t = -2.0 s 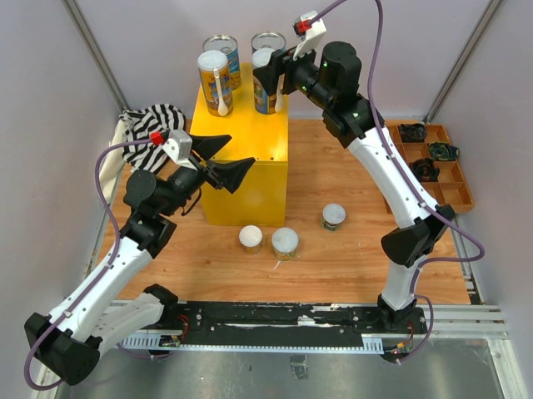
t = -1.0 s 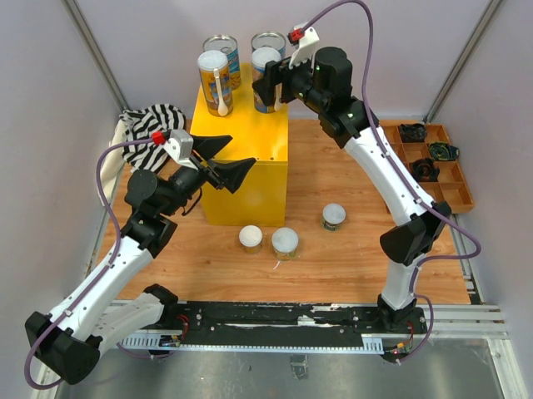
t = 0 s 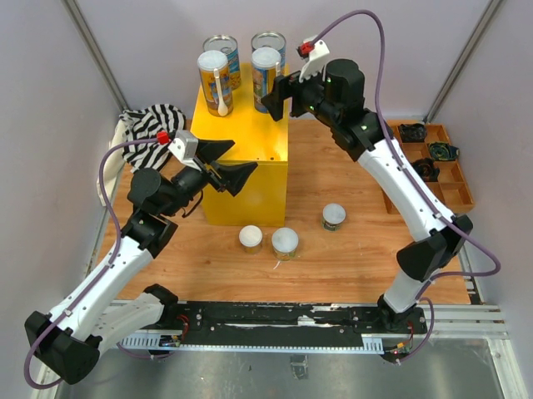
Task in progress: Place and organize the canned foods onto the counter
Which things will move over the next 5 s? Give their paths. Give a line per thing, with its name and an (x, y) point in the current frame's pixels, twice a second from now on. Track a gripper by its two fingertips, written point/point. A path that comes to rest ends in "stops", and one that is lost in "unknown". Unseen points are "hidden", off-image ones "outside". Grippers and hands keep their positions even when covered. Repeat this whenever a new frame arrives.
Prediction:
short green-label can: (333, 217) (333, 217) (333, 217) (333, 217) (333, 217) (333, 217) (333, 217) (332, 216) (334, 214) (333, 201) (321, 169)
robot's left gripper: (234, 142)/(256, 162) (234, 149)/(256, 167) (226, 156)/(248, 173) (223, 166)/(246, 183) (224, 170)/(246, 186) (224, 171)/(246, 186) (224, 172)/(246, 187) (224, 173)/(246, 187) (223, 173)/(245, 187) (221, 173)/(243, 188) (219, 168)/(241, 183)
robot's right gripper: (263, 99)/(290, 87) (282, 134)/(310, 119) (317, 186)/(347, 178) (321, 213)/(352, 208) (325, 216)/(355, 213) (323, 217)/(352, 215) (322, 222)/(350, 219) (324, 219)/(343, 216) (325, 216)/(345, 213) (333, 213)/(354, 209) (334, 175)/(357, 168)

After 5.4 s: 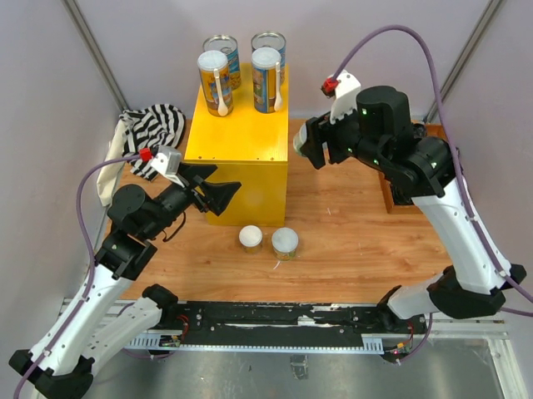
short green-label can: (310, 141) (272, 141) (256, 143) (252, 143) (249, 145) (247, 146) (246, 147) (245, 147) (244, 147) (240, 145) (234, 142)
robot's left gripper: (216, 167)/(239, 181) (212, 162)/(236, 177) (209, 156)/(235, 173) (213, 151)/(239, 171) (216, 142)/(244, 164) (225, 138)/(253, 163) (234, 136)/(262, 161) (238, 137)/(260, 156) (238, 138)/(260, 156) (236, 138)/(258, 155) (228, 138)/(252, 152)
robot's right gripper: (304, 148)/(327, 134) (263, 148)/(284, 131) (249, 150)/(270, 132) (246, 148)/(266, 131) (243, 151)/(263, 134) (241, 152)/(261, 135) (238, 155)/(257, 137) (239, 156)/(257, 139) (238, 156)/(257, 139) (235, 149)/(259, 129) (239, 151)/(264, 131)

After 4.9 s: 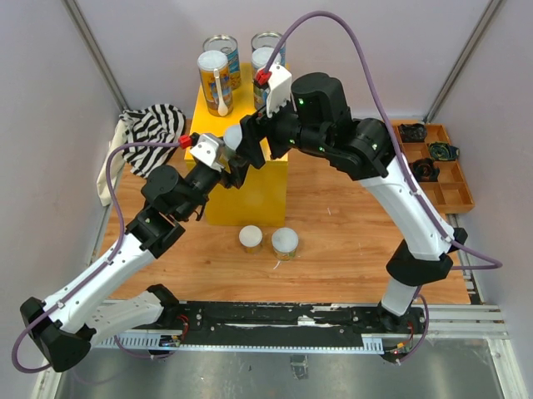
short green-label can: (236, 143) (228, 138) (216, 133) (212, 129) stops
robot's left gripper: (230, 138)/(253, 153) (221, 136)/(246, 147) (205, 132)/(229, 139) (204, 128)/(228, 134) (206, 125)/(229, 130) (206, 124)/(229, 128) (199, 121)/(232, 127) (188, 122)/(221, 130) (191, 156)/(220, 168) (208, 192)/(234, 202) (221, 212)/(247, 222)
robot's right gripper: (237, 151)/(261, 131) (248, 148)/(273, 128) (252, 152)/(277, 132) (257, 159)/(282, 139) (259, 163)/(284, 143) (260, 163)/(284, 143) (260, 163)/(284, 143) (266, 168)/(291, 147) (281, 177)/(307, 158) (292, 186)/(319, 169) (303, 208)/(329, 193)

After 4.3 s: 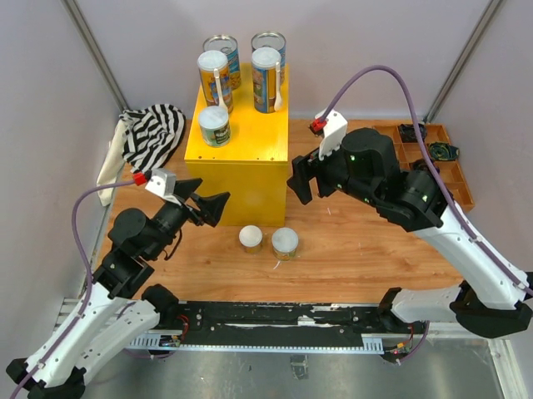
short yellow can with white lid: (251, 239) (251, 239) (251, 239) (251, 239) (251, 239) (251, 239) (251, 239) (251, 239) (250, 237) (250, 228) (251, 216)
robot's left gripper: (203, 180)/(229, 191) (219, 207)/(244, 217) (220, 217)/(246, 226) (225, 221)/(250, 229) (231, 227)/(256, 235) (236, 230)/(261, 239) (236, 235)/(261, 243) (238, 234)/(264, 241) (243, 232)/(263, 238) (239, 234)/(259, 239) (238, 222)/(259, 228)
robot's right gripper: (288, 181)/(315, 163) (297, 198)/(324, 182) (306, 213)/(332, 198) (305, 217)/(332, 203) (308, 217)/(335, 204) (311, 216)/(338, 204) (314, 216)/(341, 204) stops

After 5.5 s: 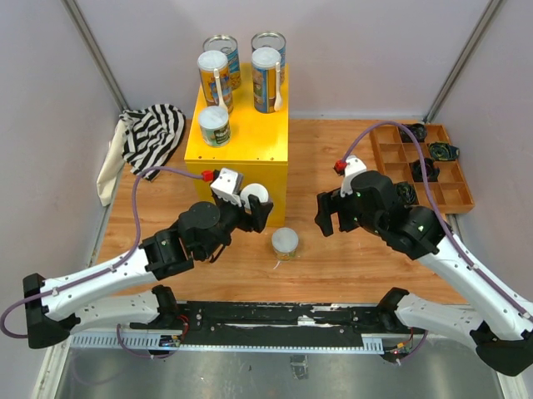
short yellow can with white lid: (254, 199) (250, 172) (244, 140) (243, 123) (265, 126) (266, 125) stops
robot's left gripper: (248, 193)/(272, 202) (246, 164)/(273, 175) (233, 133)/(264, 141) (231, 115)/(264, 123) (254, 116)/(283, 125) (259, 112)/(286, 120) (255, 114)/(282, 121) (255, 112)/(281, 119) (254, 106)/(284, 114) (220, 96)/(253, 100) (197, 126)/(220, 123)

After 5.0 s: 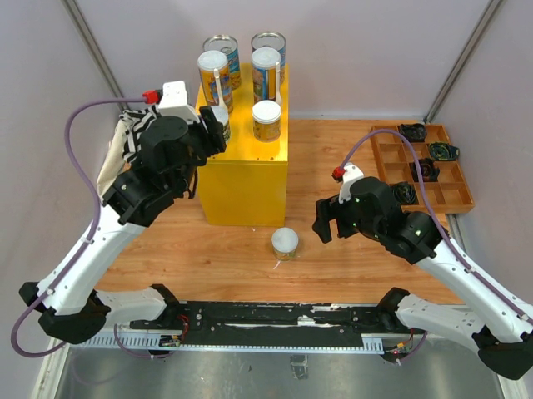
short green-label can: (215, 126) (216, 124) (217, 121) (215, 120) (213, 120) (212, 120) (209, 118) stops
short yellowish can with grey lid: (285, 244) (285, 244) (285, 244) (285, 244) (285, 244) (286, 246) (286, 253) (286, 261) (263, 240) (238, 209) (224, 191)
robot's left gripper: (196, 125)/(220, 122) (204, 139)/(226, 136) (205, 133)/(227, 129) (199, 136)/(222, 132) (193, 139)/(218, 135) (195, 150)/(220, 148) (195, 156)/(219, 154) (186, 155)/(210, 151) (173, 156)/(196, 149) (170, 155)/(194, 149) (165, 154)/(189, 151)
robot's right gripper: (314, 226)/(341, 214) (314, 226)/(340, 214) (304, 233)/(330, 219) (297, 251)/(321, 235) (286, 255)/(310, 239) (277, 253)/(302, 238) (272, 249)/(291, 237) (277, 267)/(295, 251) (246, 244)/(266, 221) (222, 210)/(242, 184) (210, 185)/(231, 159)

